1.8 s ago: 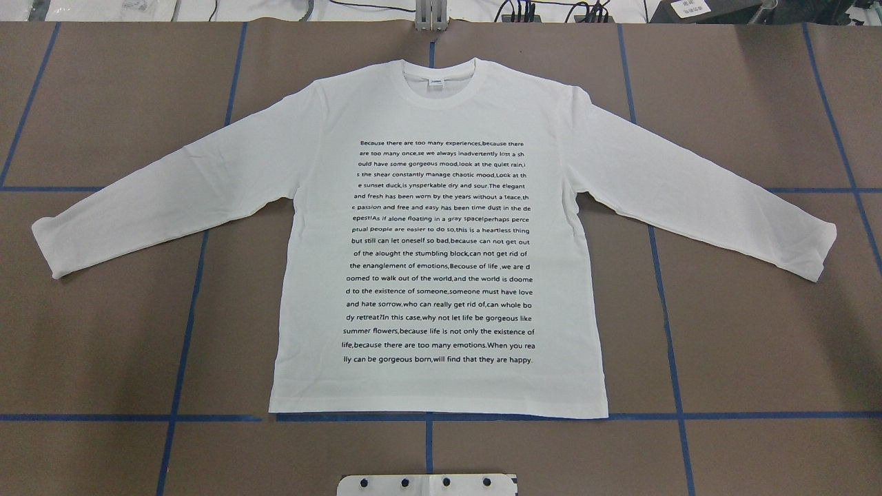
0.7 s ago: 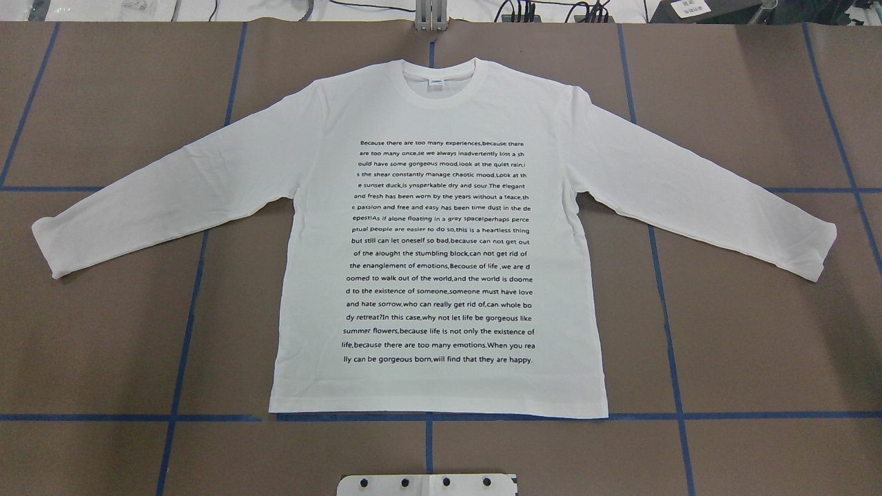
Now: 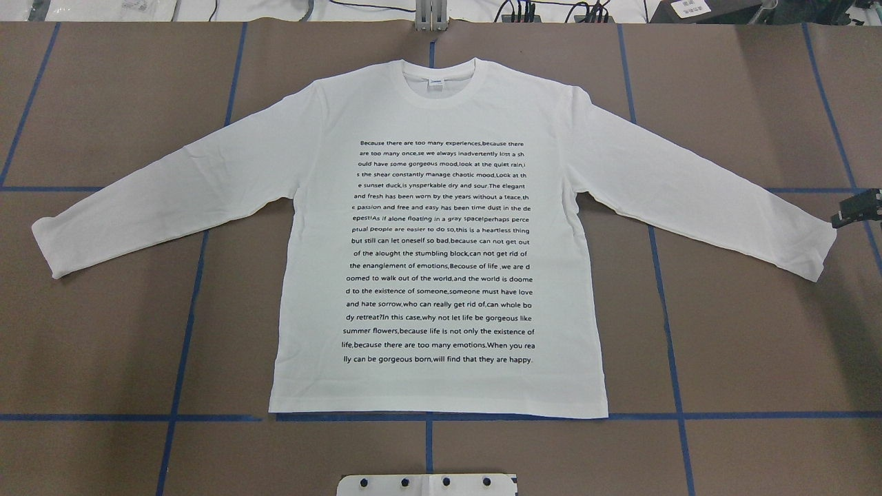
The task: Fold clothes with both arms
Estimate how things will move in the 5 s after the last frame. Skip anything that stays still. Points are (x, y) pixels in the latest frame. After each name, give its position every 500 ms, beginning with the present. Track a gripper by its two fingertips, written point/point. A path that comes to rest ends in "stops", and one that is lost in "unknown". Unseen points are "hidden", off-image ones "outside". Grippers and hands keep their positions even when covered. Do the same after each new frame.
white long-sleeved shirt: (437, 234) (437, 234) (437, 234) (437, 234) (437, 234) (431, 234) (421, 234) (408, 236) (401, 238) stops
robot's right gripper: (836, 223)/outside (823, 227)/(868, 235) (815, 230)/(858, 237) (813, 233)/(850, 239) (826, 237)/(827, 237) (784, 208)/(785, 208) (627, 161)/(628, 162) (449, 141)/(449, 142) (340, 171)/(341, 172) (320, 190)/(321, 190) (300, 188)/(323, 202)

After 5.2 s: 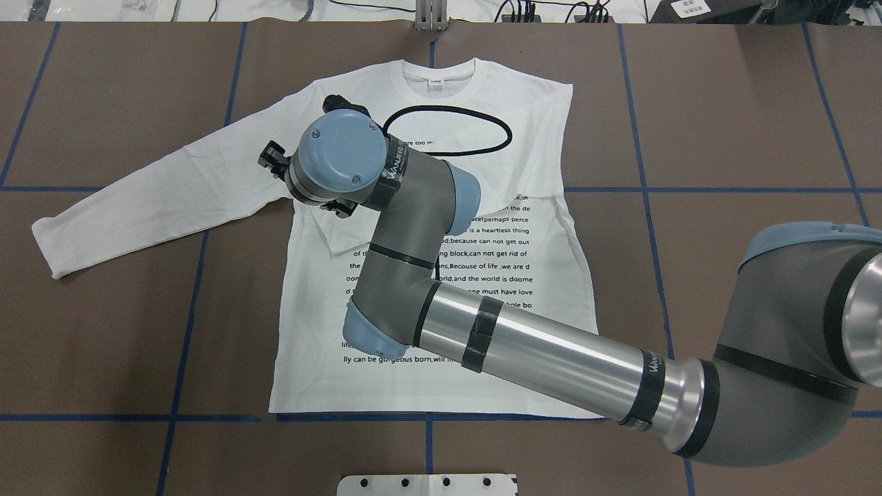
white long-sleeved shirt: (400, 238) (400, 238) (400, 238) (400, 238) (400, 238) (400, 238) (400, 238) (405, 239) (416, 241) (426, 243) (435, 246)
robot's left gripper: outside outside/(10, 226) (4, 233)/(47, 232) (22, 231)/(61, 229) (28, 231)/(64, 230) (32, 234)/(61, 233) (42, 235)/(56, 235) (61, 225)/(62, 225) (146, 183)/(146, 183) (342, 171)/(343, 171) (497, 163)/(498, 162)
robot's right gripper: (281, 176)/(323, 203) (307, 156)/(357, 193) (353, 156)/(402, 194) (362, 158)/(410, 196) (365, 159)/(413, 197) (385, 164)/(432, 201) (439, 159)/(484, 198) (486, 162)/(531, 198) (572, 171)/(620, 198) (684, 173)/(736, 189) (760, 185)/(814, 195)

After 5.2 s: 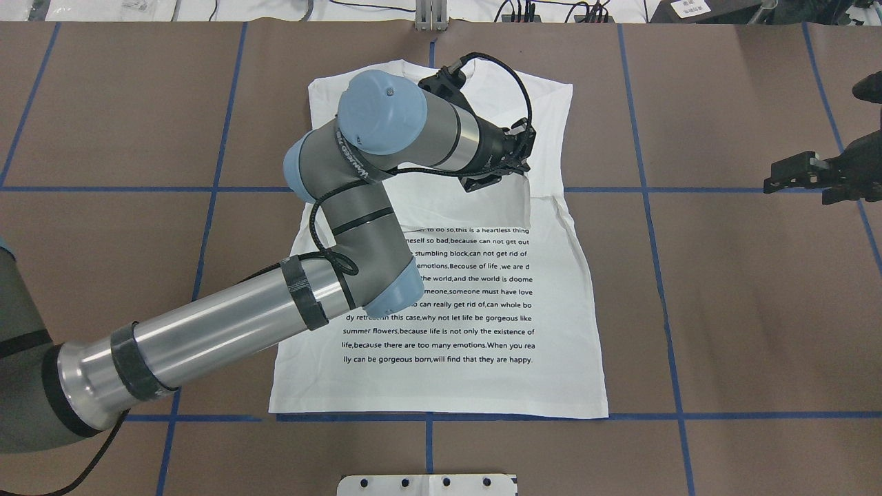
robot's left gripper: (528, 169)/(529, 168) (557, 184)/(558, 183) (558, 201)/(579, 186) (475, 238)/(508, 216) (388, 251)/(420, 233) (369, 251)/(401, 233) stops
robot's right gripper: (766, 187)/(821, 197) (768, 189)/(823, 199) (764, 190)/(818, 201) (691, 218)/(737, 240) (597, 289)/(639, 318) (568, 346)/(611, 377) (570, 370)/(612, 402) (575, 382)/(613, 411) (578, 389)/(613, 416) (590, 403)/(596, 407) (590, 411)/(592, 412)

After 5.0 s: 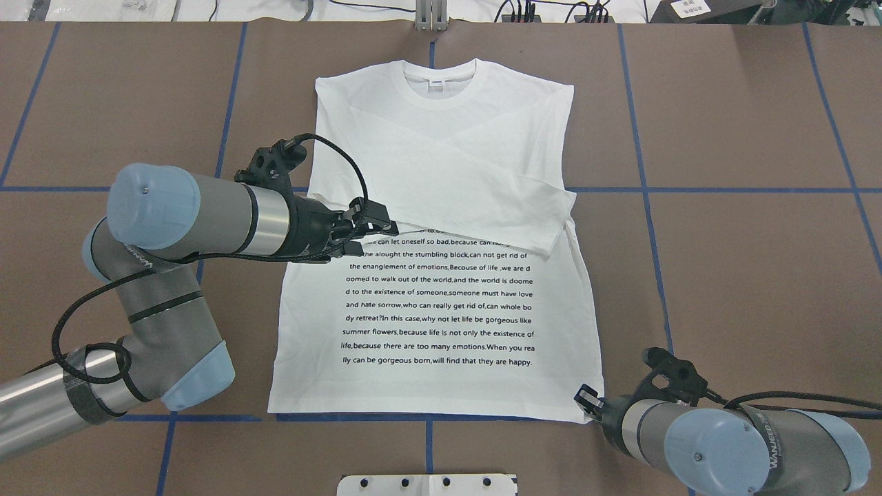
white long-sleeved shirt: (440, 248) (440, 248) (440, 248) (440, 248) (440, 248) (440, 248) (440, 248) (440, 258) (441, 272) (441, 273) (442, 232)
robot's left gripper: (365, 248)/(398, 229) (354, 252)/(386, 232) (310, 324)/(347, 307) (270, 392)/(308, 375) (266, 407)/(303, 390) (269, 406)/(295, 393) (284, 403)/(284, 403) (273, 412)/(273, 412) (270, 431)/(270, 431) (286, 366)/(287, 366) (317, 227)/(318, 227)
robot's right gripper: (590, 410)/(592, 412) (591, 407)/(592, 409) (593, 403)/(595, 404) (594, 403)/(595, 404) (593, 403)/(595, 404) (592, 404)/(594, 405) (590, 404)/(591, 405) (586, 409)/(587, 411) (601, 443)/(603, 445) (618, 377)/(620, 378) (601, 256)/(603, 258)

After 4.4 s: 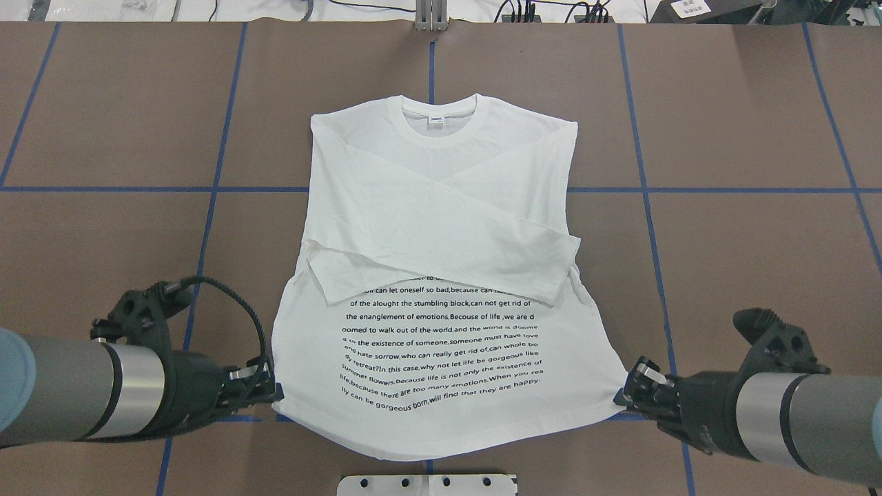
white long-sleeved shirt: (441, 282) (442, 241) (443, 209) (444, 200) (445, 191) (443, 187) (441, 183) (433, 181) stops
robot's left gripper: (279, 395)/(279, 395) (316, 253)/(316, 253) (321, 161)/(322, 161) (319, 123)/(319, 123) (320, 115)/(320, 115) (317, 118)/(317, 118) (310, 116)/(310, 116) (271, 108)/(281, 102) (264, 109)/(282, 99) stops
robot's right gripper: (617, 399)/(619, 401) (607, 284)/(609, 286) (596, 189)/(598, 190) (587, 137)/(588, 138) (577, 124)/(579, 125) (574, 124)/(575, 125) (572, 122)/(574, 124) (556, 106)/(580, 123) (571, 172)/(598, 196) (558, 219)/(583, 246) (558, 238)/(581, 263)

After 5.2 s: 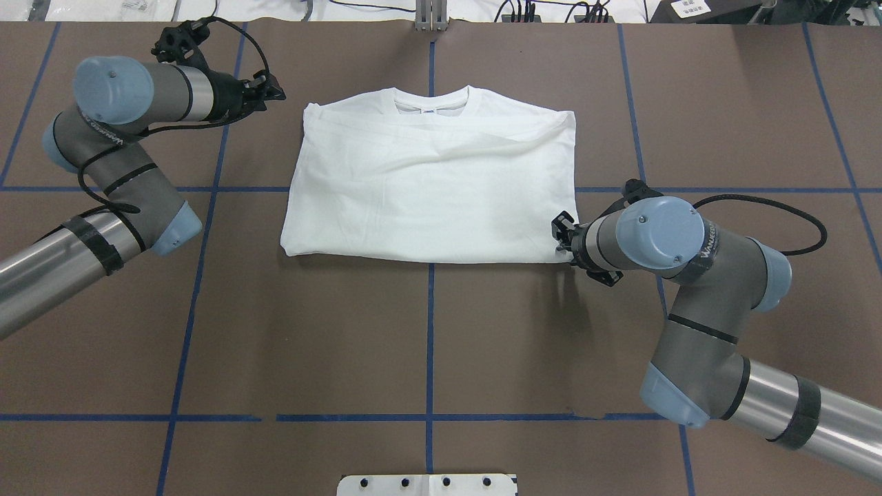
white long-sleeved shirt: (433, 180) (436, 183) (470, 228) (500, 302) (517, 351) (518, 358) (518, 357) (491, 337) (449, 277) (426, 239) (425, 239)
robot's left gripper: (268, 106)/(286, 95) (268, 106)/(286, 96) (280, 119)/(298, 107) (285, 224)/(305, 205) (312, 319)/(339, 294) (349, 351)/(378, 326) (361, 333)/(370, 326) (346, 258)/(347, 257) (350, 142)/(351, 141) (343, 109)/(363, 94) (319, 114)/(343, 95)
robot's right gripper: (560, 246)/(574, 261) (570, 255)/(571, 256) (579, 332)/(579, 333) (576, 477)/(577, 478) outside (556, 481)/outside (557, 442)/(612, 489) (556, 427)/(610, 475) (545, 393)/(596, 441) (534, 314)/(576, 363) (506, 288)/(548, 330)

